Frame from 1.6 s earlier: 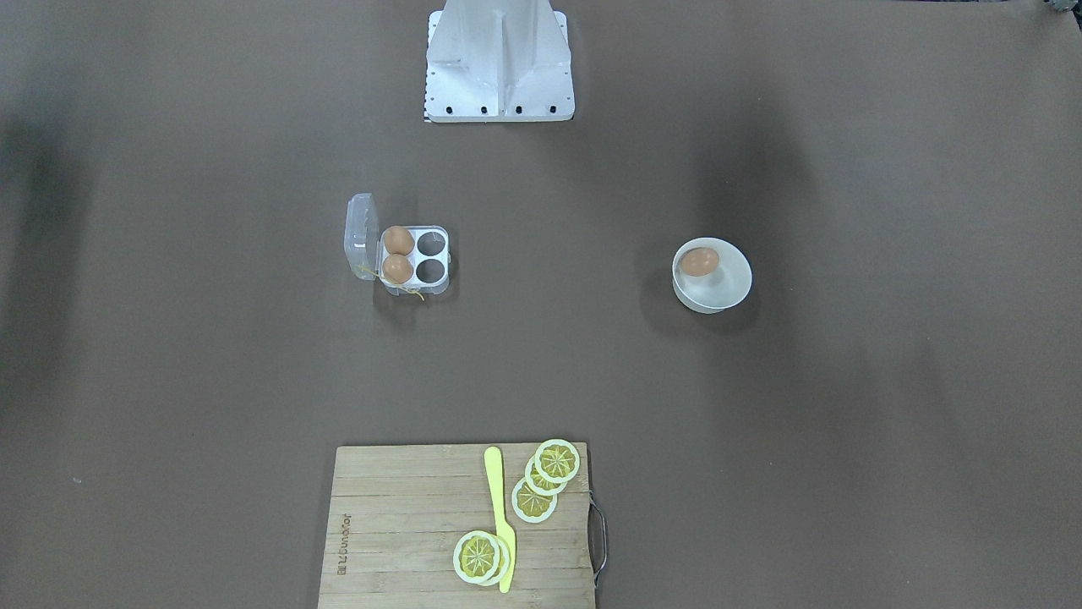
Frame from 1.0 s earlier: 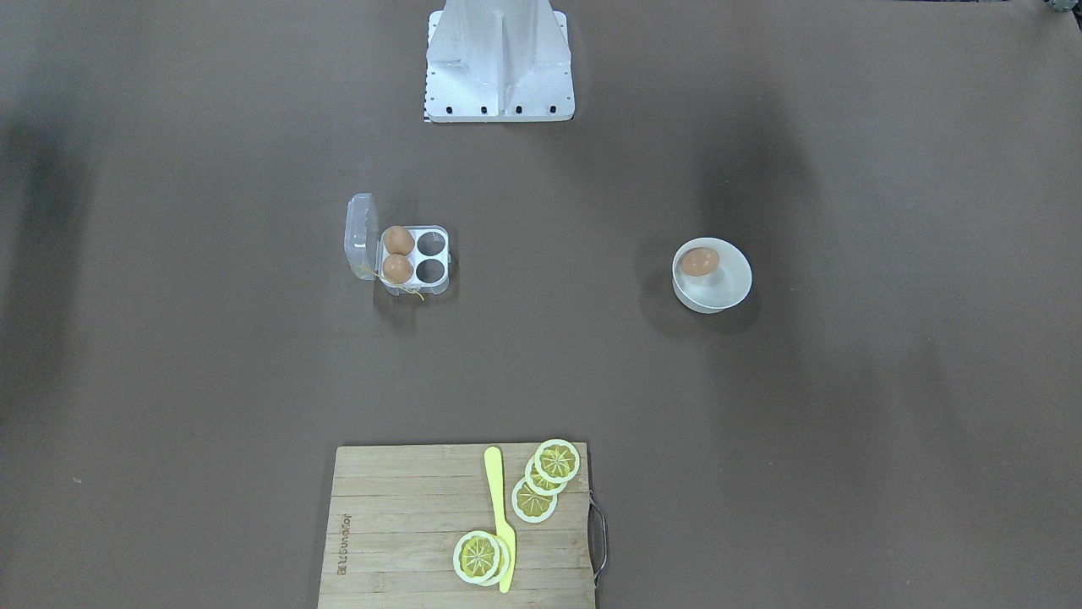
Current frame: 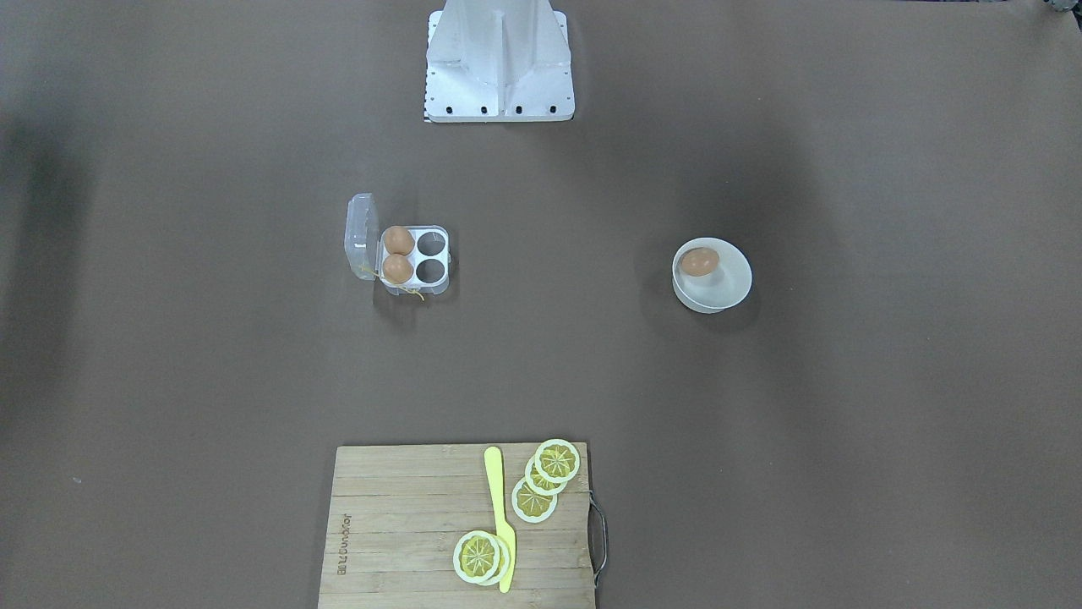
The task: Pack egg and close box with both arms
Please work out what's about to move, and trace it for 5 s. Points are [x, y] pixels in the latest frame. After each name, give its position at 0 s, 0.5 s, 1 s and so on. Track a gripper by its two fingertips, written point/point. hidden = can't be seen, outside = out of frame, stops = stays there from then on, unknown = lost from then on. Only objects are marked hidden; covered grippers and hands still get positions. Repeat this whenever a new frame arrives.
robot's left gripper: outside outside/[1014, 247] [892, 248]/[826, 256] [795, 258]/[734, 262] [761, 263]/[703, 265] [744, 271]/[692, 272] [743, 277]/[691, 278] [731, 281]/[682, 284] [727, 278]/[678, 285] [721, 271]/[673, 278] [718, 268]/[670, 275]

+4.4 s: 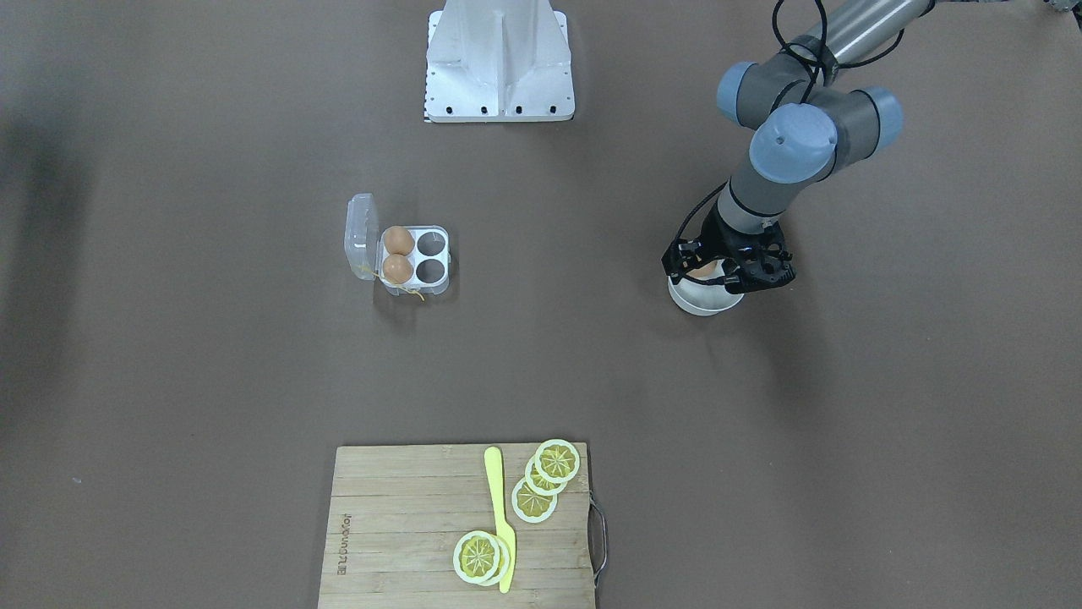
brown egg: [700, 267] [700, 265] [701, 264] [703, 262] [702, 255] [700, 246] [698, 237] [602, 227] [516, 224] [458, 237] [417, 249]
robot's left gripper: [722, 272]/[674, 279] [718, 268]/[671, 275] [716, 267]/[670, 274] [719, 266]/[675, 272] [717, 264]/[677, 270] [716, 259]/[681, 263] [713, 237]/[677, 241] [640, 223]/[603, 226] [518, 226]/[484, 227] [439, 248]/[406, 248] [431, 251]/[398, 250]

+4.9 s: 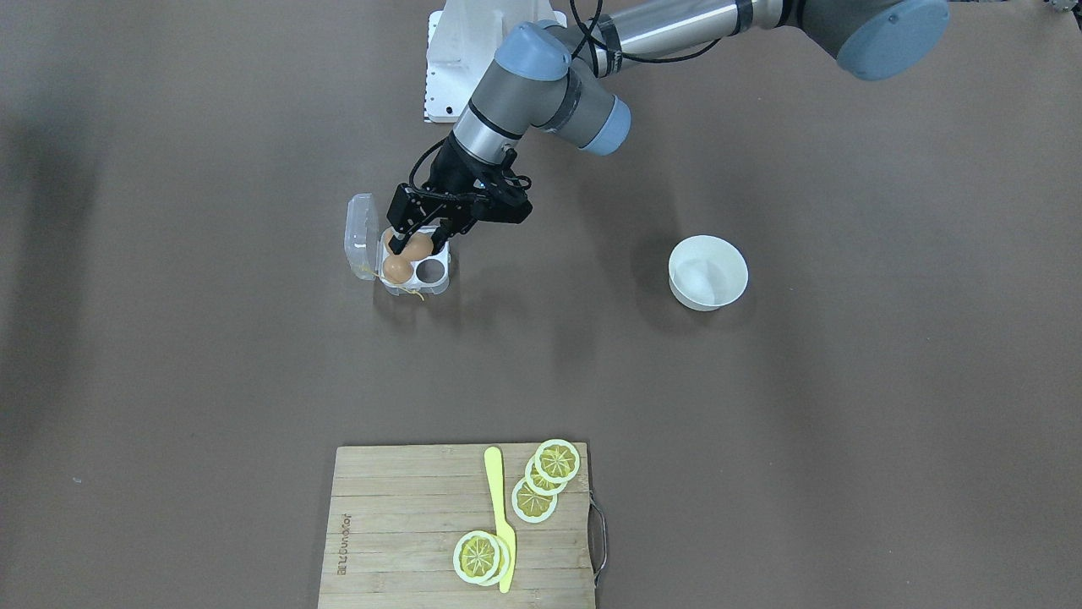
brown egg: [416, 247] [421, 255] [425, 262] stops
robot's left gripper: [428, 251]/[395, 250] [438, 250]/[405, 250] [447, 242]/[400, 241] [466, 226]/[417, 226] [522, 221]/[465, 226] [567, 210]/[508, 218] [588, 217]/[530, 228] [603, 220]/[547, 232] [604, 218]/[548, 230] [609, 214]/[553, 225] [671, 221]/[611, 220]
robot's right gripper: outside outside outside outside outside [132, 222]/[98, 228] [266, 218]/[266, 218] [332, 210]/[332, 210] [363, 221]/[363, 221] [422, 214]/[422, 214] [412, 227]/[405, 228]

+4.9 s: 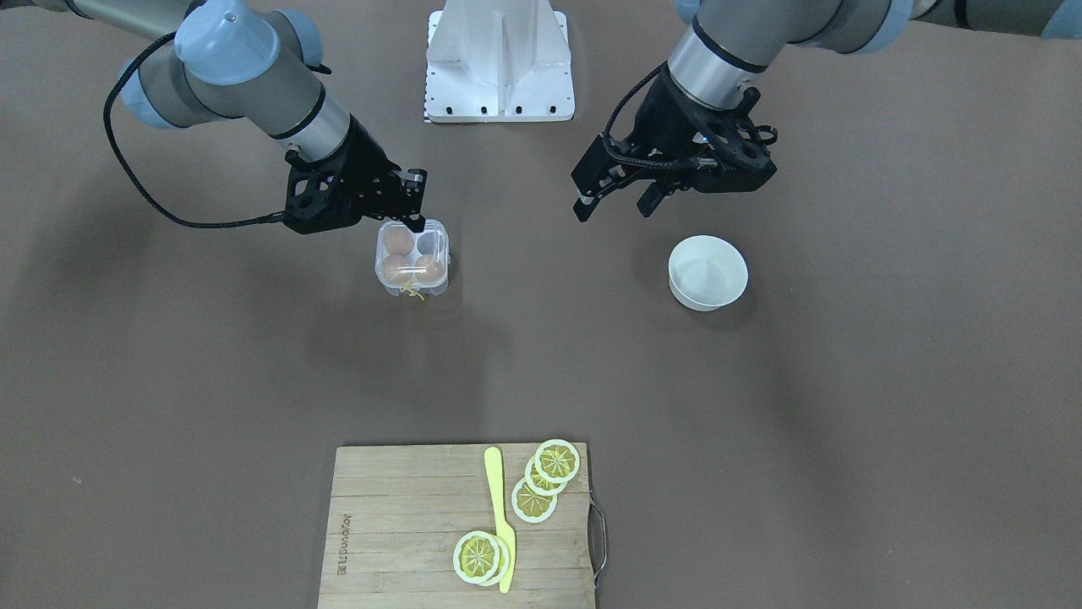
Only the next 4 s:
robot's left gripper: [641, 214]/[582, 217] [761, 247]/[698, 248] [949, 262]/[874, 267] outside/[1061, 248] outside outside outside stops
robot's right gripper: [425, 219]/[425, 219] [319, 262]/[276, 263] [78, 299]/outside outside outside outside outside stops

